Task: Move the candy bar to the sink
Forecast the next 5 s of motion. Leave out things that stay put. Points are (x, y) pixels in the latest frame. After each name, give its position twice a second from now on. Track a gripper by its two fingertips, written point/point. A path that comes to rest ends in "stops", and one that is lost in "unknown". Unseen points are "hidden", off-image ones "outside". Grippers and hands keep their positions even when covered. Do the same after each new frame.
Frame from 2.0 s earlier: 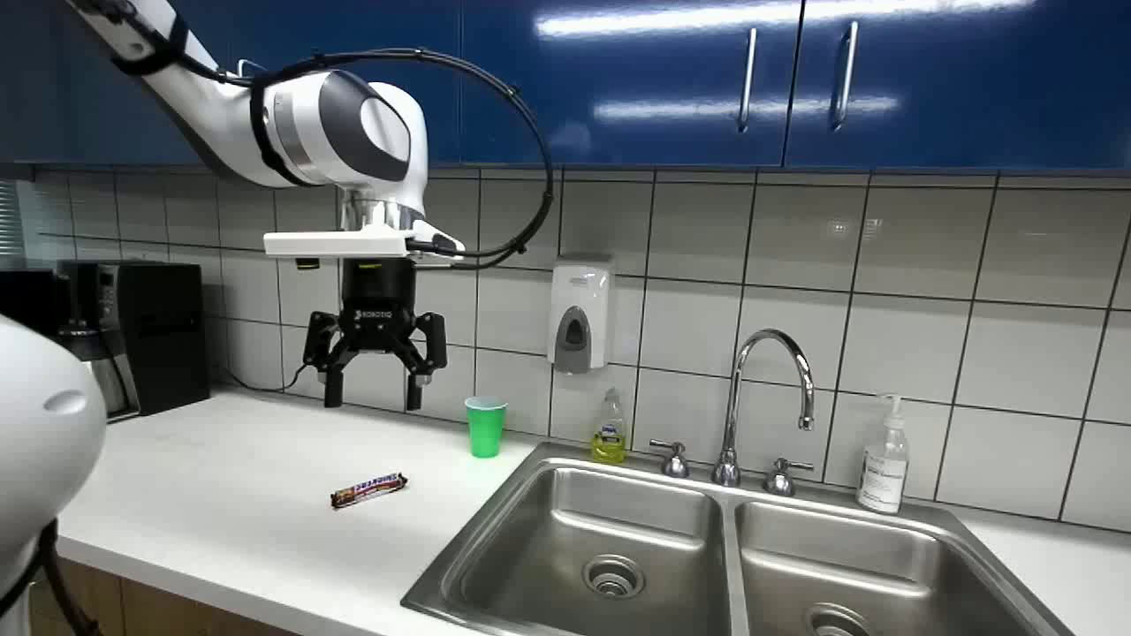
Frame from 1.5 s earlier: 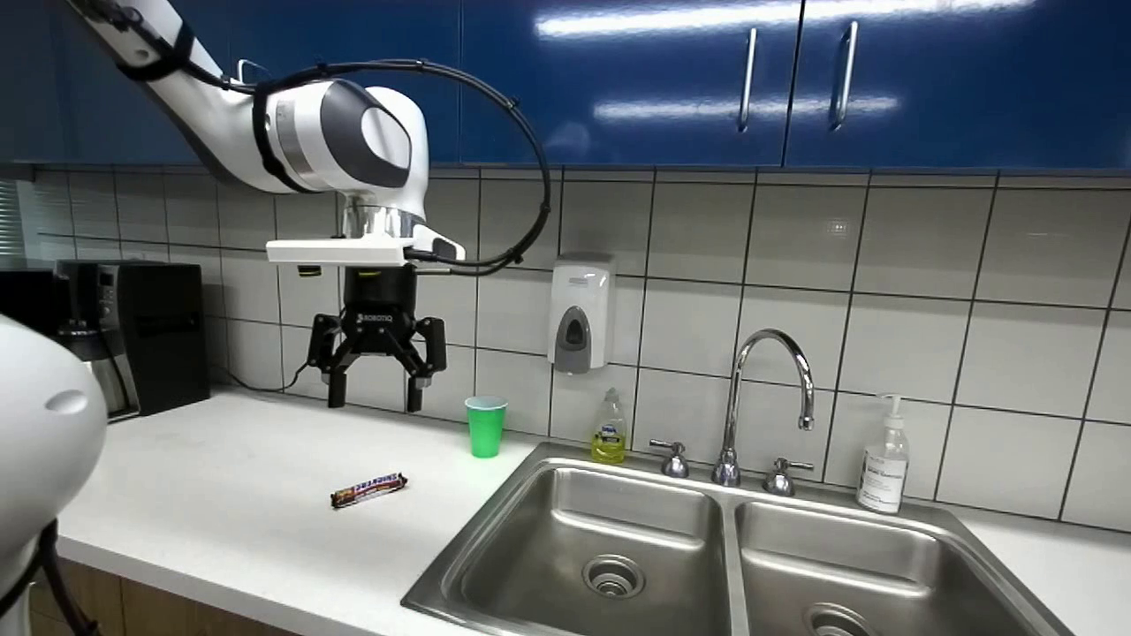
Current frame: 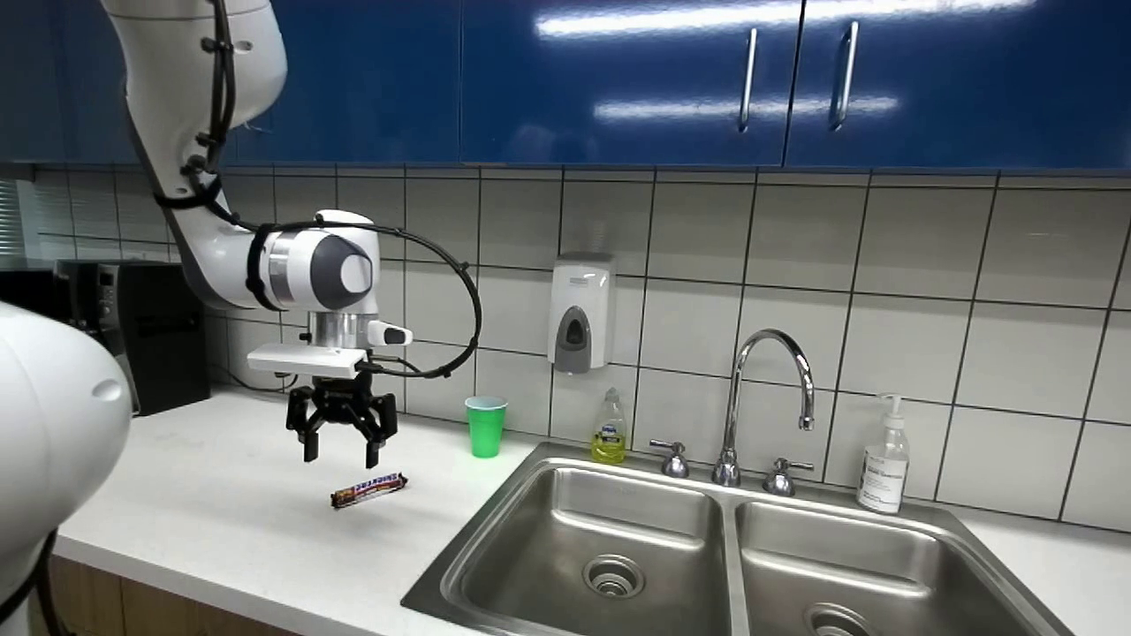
gripper: (371, 465)/(313, 461) (382, 466)/(329, 461) (375, 476)/(323, 471) (369, 480)/(318, 475) (367, 482)/(316, 477) (361, 486)/(317, 474) (366, 488)/(329, 472) (371, 492)/(338, 475) (380, 492)/(352, 474) (381, 495)/(355, 477) (374, 497)/(363, 490)

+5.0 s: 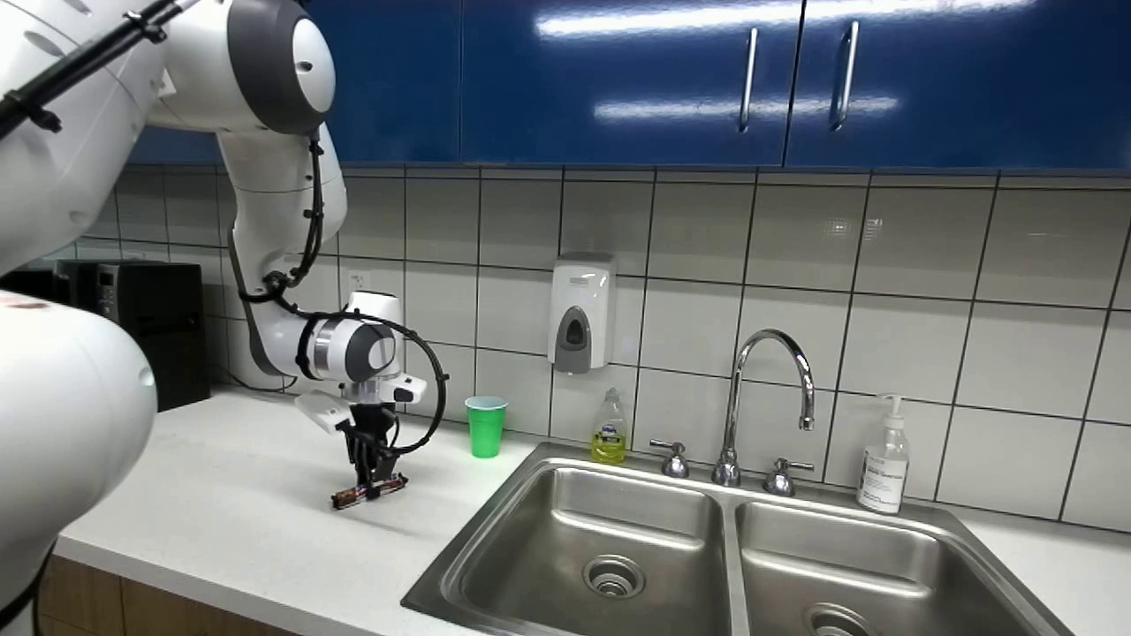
candy bar: (369, 491) (369, 491) (368, 491) (372, 474) (384, 463) (428, 474) (484, 490) (532, 513) (564, 549) (587, 582) (598, 603)
gripper: (374, 497)/(363, 490) (371, 496)/(365, 492) (370, 495)/(364, 491) (373, 478)/(367, 474) (386, 467)/(379, 464) (427, 477)/(420, 474) (484, 494)/(477, 490) (534, 518)/(527, 513) (566, 555)/(559, 550) (593, 591)/(585, 584) (598, 613)/(590, 606)

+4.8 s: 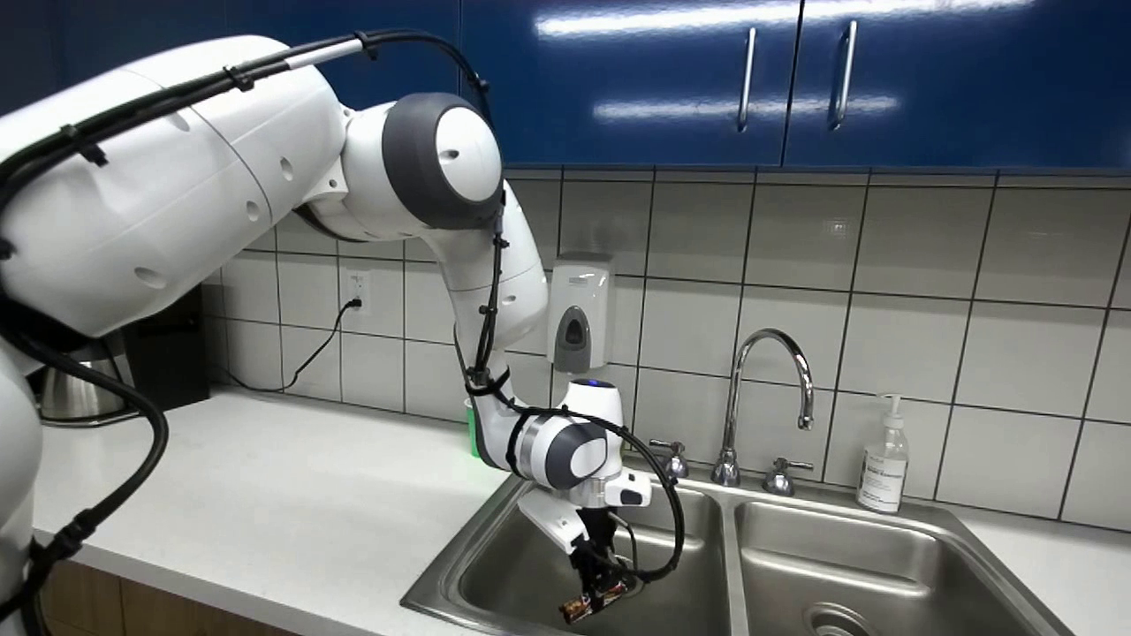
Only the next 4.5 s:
gripper: (597, 608)/(589, 601) (599, 618)/(592, 611) (609, 620)/(584, 601) (611, 592)/(576, 567) (615, 557)/(579, 535) (594, 533)/(551, 517) (541, 526)/(489, 513) (476, 536)/(414, 524) (435, 553)/(366, 543) (435, 556)/(366, 545)

